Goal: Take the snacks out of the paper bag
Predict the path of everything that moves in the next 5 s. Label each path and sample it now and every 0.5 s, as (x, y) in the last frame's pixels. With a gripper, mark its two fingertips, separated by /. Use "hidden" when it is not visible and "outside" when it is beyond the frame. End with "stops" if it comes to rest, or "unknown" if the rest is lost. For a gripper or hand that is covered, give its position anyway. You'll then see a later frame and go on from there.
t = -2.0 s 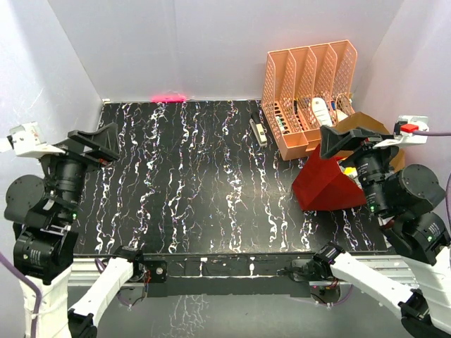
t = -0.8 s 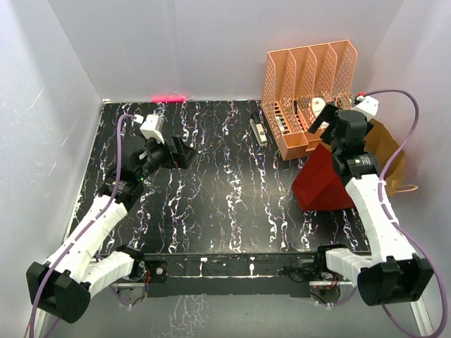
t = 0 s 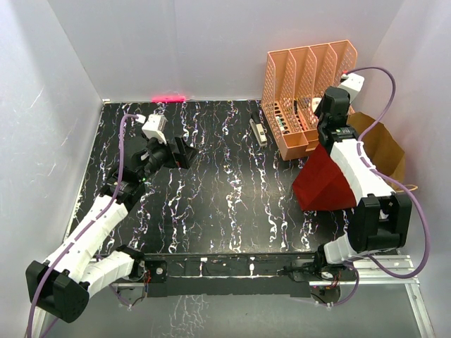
red paper bag: (345, 166) (344, 168) (337, 172) (329, 179) (315, 185) (288, 186) (290, 184) (290, 184) (290, 184) (283, 184) (264, 184)
yellow snack packet: hidden hidden (330, 161) (323, 167) (306, 173) (276, 177) (278, 177) (277, 178) (277, 178) (268, 179) (248, 180)
robot's left gripper: (176, 145)/(197, 149) (177, 146)/(198, 149) (177, 146)/(199, 150) (177, 147)/(198, 150) (176, 148)/(197, 151) (173, 149)/(196, 153) (197, 143)/(211, 141) (239, 157)/(251, 151) (247, 152)/(248, 152) (225, 155)/(225, 155) (205, 154)/(205, 154)
robot's right gripper: (327, 104)/(333, 107) (327, 105)/(327, 105) (318, 123)/(318, 124) (298, 137)/(298, 137) (280, 143)/(281, 143) (245, 151)/(253, 149) (298, 134)/(324, 137) (355, 142)/(387, 152) (335, 144)/(369, 151) (308, 139)/(338, 140) (294, 147)/(321, 145)

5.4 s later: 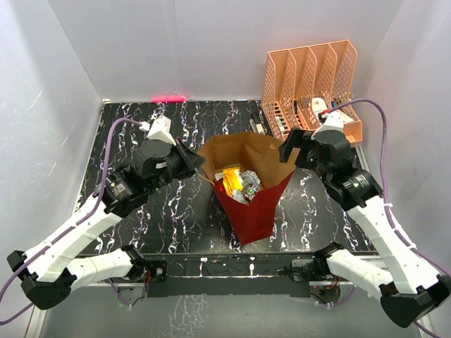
red paper bag: (248, 183) (248, 183) (245, 184) (256, 184) (262, 187) (258, 192) (257, 194) (255, 196) (253, 198) (250, 200) (252, 188)
purple snack packet: (251, 192) (251, 192) (247, 193) hidden hidden hidden hidden hidden (264, 204) (262, 203) (260, 193)
yellow snack packet: (232, 180) (232, 180) (228, 182) (247, 180) (262, 179) (255, 181) (250, 185) (245, 189) (241, 193) (240, 194) (240, 187)
robot's left gripper: (203, 157)/(203, 157) (202, 158)/(202, 158) (191, 163)/(204, 158) (180, 162)/(202, 155) (178, 163)/(201, 157) (192, 170)/(213, 167) (216, 191)/(232, 191) (238, 212)/(254, 218) (238, 211)/(257, 218) (186, 184)/(209, 187) (200, 190)/(226, 194)
robot's right gripper: (281, 146)/(307, 150) (288, 139)/(300, 140) (297, 138)/(297, 138) (312, 143)/(313, 143) (286, 138)/(287, 138) (255, 162)/(256, 161) (265, 173)/(265, 173) (265, 175)/(265, 174) (247, 152)/(248, 151) (264, 153)/(265, 152) (265, 127)/(266, 126)

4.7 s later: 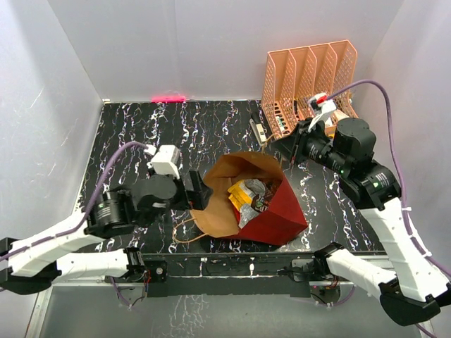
red paper bag: (249, 200) (254, 182) (247, 177) (243, 193) stops
purple snack packet: (261, 202) (259, 188) (257, 176) (247, 189) (247, 201) (250, 200) hidden hidden (241, 196) (218, 179) (204, 142)
yellow snack packet: (240, 194) (240, 183) (231, 173) (224, 193) (228, 198) (233, 194) hidden hidden (230, 195) stops
robot's left gripper: (186, 186)/(212, 188) (209, 195)/(234, 200) (219, 196)/(242, 202) (223, 201)/(245, 208) (224, 207)/(242, 212) (225, 206)/(245, 216) (231, 196)/(246, 205) (235, 200)/(236, 201) (228, 198)/(229, 198) (201, 185)/(202, 185) (185, 141)/(186, 141)
robot's right gripper: (272, 141)/(272, 141) (265, 116)/(265, 116) (251, 133)/(251, 133) (245, 156)/(246, 155) (256, 155)/(256, 155) (259, 153)/(260, 152) (263, 150)/(264, 149) (268, 151)/(269, 150) (270, 150)/(271, 150) stops

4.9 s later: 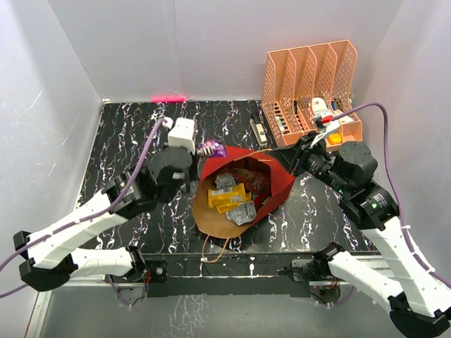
purple snack packet: (209, 149) (182, 111) (170, 119) (168, 128) (171, 137) stops
robot's left gripper: (195, 154)/(196, 154) (167, 123)/(168, 123) (160, 129)/(161, 129) (156, 138)/(160, 137) (145, 126)/(165, 118) (172, 182)/(192, 176) (182, 195)/(199, 190) (208, 207)/(224, 208) (224, 205)/(242, 218) (222, 188)/(236, 200) (225, 189)/(241, 202)

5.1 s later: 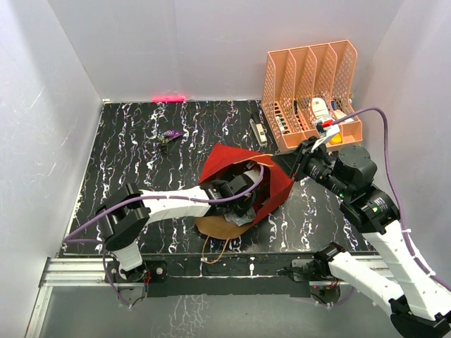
yellow snack packet: hidden (228, 201) (228, 201) (226, 201) (217, 201) (212, 187) (206, 160) (157, 139) (143, 149) (148, 148) (150, 148)
robot's left gripper: (225, 188)/(241, 202) (223, 186)/(238, 199) (225, 192)/(232, 197) (225, 194)/(228, 196) (223, 191)/(225, 193) (220, 192)/(223, 193) (212, 147)/(214, 148) (156, 126)/(158, 126) (142, 144)/(143, 143) (143, 149)/(154, 144) (145, 136)/(165, 128)
robot's right gripper: (273, 155)/(274, 154) (274, 155)/(275, 154) (274, 155)/(275, 154) (274, 155)/(275, 154) (274, 155)/(275, 154) (272, 153)/(273, 152) (271, 149)/(271, 149) (269, 146)/(270, 146) (266, 146)/(266, 145) (263, 146)/(264, 146) (261, 147)/(262, 147)

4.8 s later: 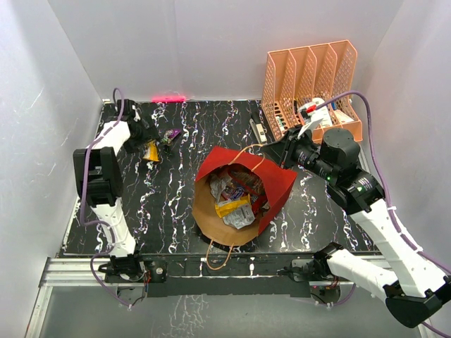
robot's left gripper: (140, 150)/(159, 141) (168, 131)/(185, 125) (240, 151)/(249, 156) (246, 154)/(246, 154) (246, 153)/(246, 153) (206, 161)/(222, 168) (210, 206)/(225, 212) (228, 215)/(247, 229) (233, 224)/(246, 236) (231, 220)/(241, 228) (228, 215)/(242, 225)
robot's right gripper: (263, 146)/(263, 146) (260, 148)/(261, 148) (259, 149)/(259, 148) (256, 153)/(257, 152) (248, 155)/(249, 154) (251, 150)/(252, 150) (252, 151)/(252, 151) (254, 151)/(254, 151) stops

